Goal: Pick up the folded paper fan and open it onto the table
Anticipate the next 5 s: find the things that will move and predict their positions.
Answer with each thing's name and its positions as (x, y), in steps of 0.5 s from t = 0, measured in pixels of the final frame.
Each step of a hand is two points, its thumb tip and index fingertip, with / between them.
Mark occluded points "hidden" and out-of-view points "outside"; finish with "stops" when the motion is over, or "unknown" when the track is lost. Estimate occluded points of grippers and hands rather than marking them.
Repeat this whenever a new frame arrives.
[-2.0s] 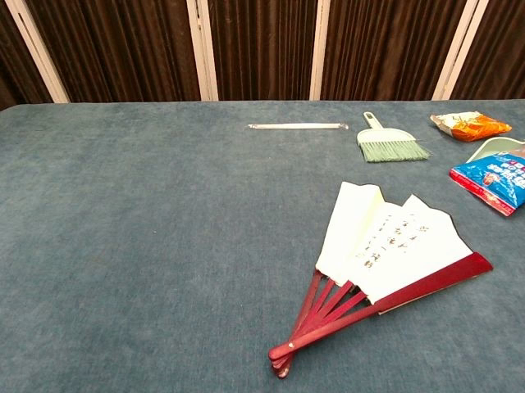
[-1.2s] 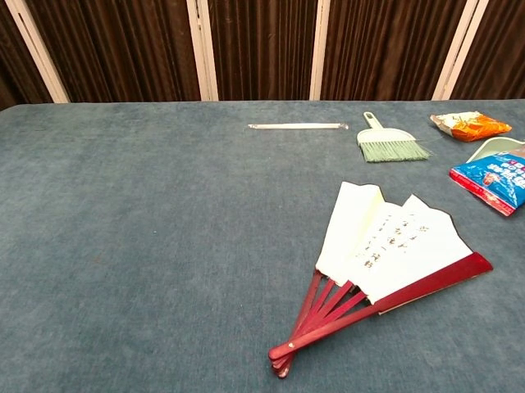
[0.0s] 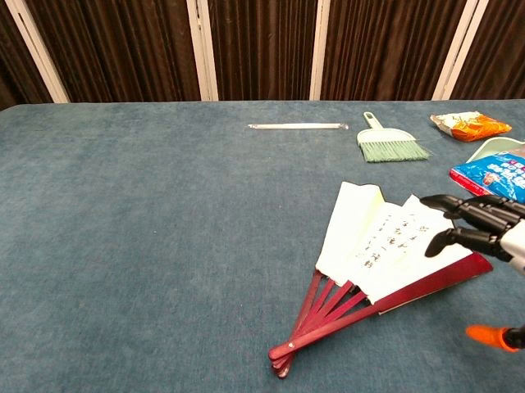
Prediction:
paper folding fan with red ribs: (382, 262) (382, 262) (382, 262) (382, 261) (379, 259) (378, 257) (377, 257) (376, 235) (352, 155) (298, 92) (212, 92)
right robot hand: (468, 331)/(428, 254) (420, 334)/(392, 276) (399, 323)/(381, 283) (382, 318)/(370, 291) (368, 312)/(363, 295) (363, 309)/(360, 297) (358, 303)/(358, 292) (365, 261)/(366, 249) (349, 138)/(354, 125) (272, 40)/(279, 22) (168, 20)/(176, 3)

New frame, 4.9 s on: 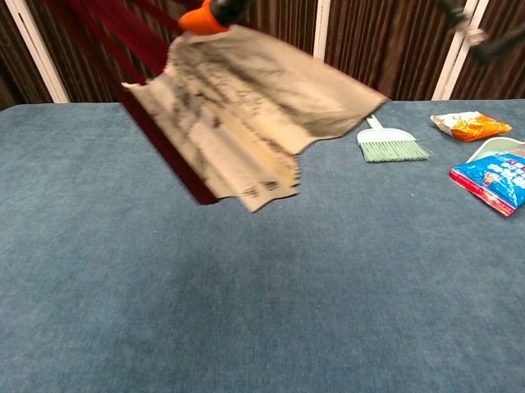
paper folding fan with red ribs: (226, 93) (160, 88) (161, 92) (157, 97) (153, 98) (157, 97) (162, 97) (177, 91) (203, 78) (223, 67) (249, 67)
left robot hand: outside (32, 170)/(44, 89) (47, 180)/(61, 100) (73, 184)/(82, 107) (103, 190)/(103, 124) (129, 188)/(124, 146) (134, 177)/(125, 152) (112, 156)/(101, 135) (87, 129)/(74, 105) (71, 106)/(57, 76) (81, 102)/(71, 71)
right robot hand: (180, 22)/(188, 4) (120, 13)/(128, 0) (119, 14)/(127, 0) (112, 17)/(120, 1) (104, 14)/(113, 1) (107, 9)/(116, 0) (120, 9)/(128, 0) (164, 4)/(172, 0) outside outside outside

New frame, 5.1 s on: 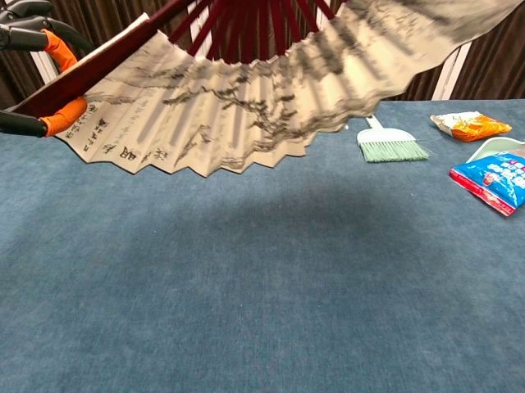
paper folding fan with red ribs: (255, 67) (261, 70) (253, 74) (241, 72) (234, 66) (256, 82) (266, 92) (341, 203) (370, 239) (372, 256) (372, 256)
left robot hand: (84, 102)/(75, 71) (80, 78)/(73, 47) (65, 43)/(57, 13) (61, 22)/(54, 1) (73, 8)/(64, 0) (87, 26)/(81, 3) (85, 32)/(79, 1) (52, 19)/(32, 0) outside outside outside
right robot hand: outside outside (376, 23)/(382, 7) (360, 35)/(364, 19) (345, 37)/(353, 22) (361, 63)/(369, 44) (382, 94)/(385, 67) (426, 158)/(408, 109) (475, 197)/(448, 135) (516, 174)/(494, 112) outside

